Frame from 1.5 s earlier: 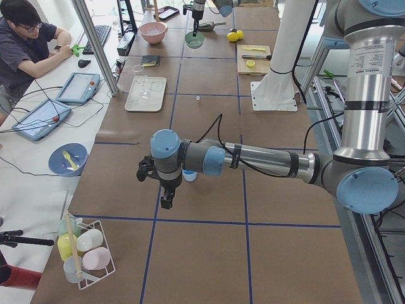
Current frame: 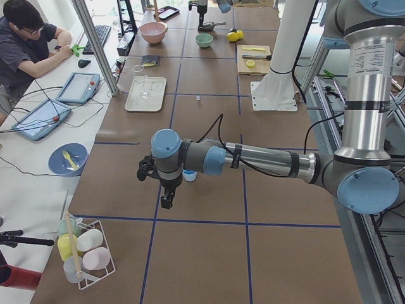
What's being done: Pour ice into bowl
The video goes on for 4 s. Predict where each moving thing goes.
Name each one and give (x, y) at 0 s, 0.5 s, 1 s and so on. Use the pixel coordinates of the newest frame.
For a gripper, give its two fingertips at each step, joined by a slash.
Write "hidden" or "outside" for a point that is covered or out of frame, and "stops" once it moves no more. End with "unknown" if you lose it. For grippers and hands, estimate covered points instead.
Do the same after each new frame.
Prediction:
robot's left gripper: (170, 205)/(178, 185) (170, 206)/(178, 186) (170, 207)/(178, 187) (173, 211)/(180, 190) (179, 222)/(184, 200) stops
robot's right gripper: (201, 31)/(202, 26) (199, 16)/(198, 10) (202, 9)/(201, 5) (203, 8)/(202, 4) stops

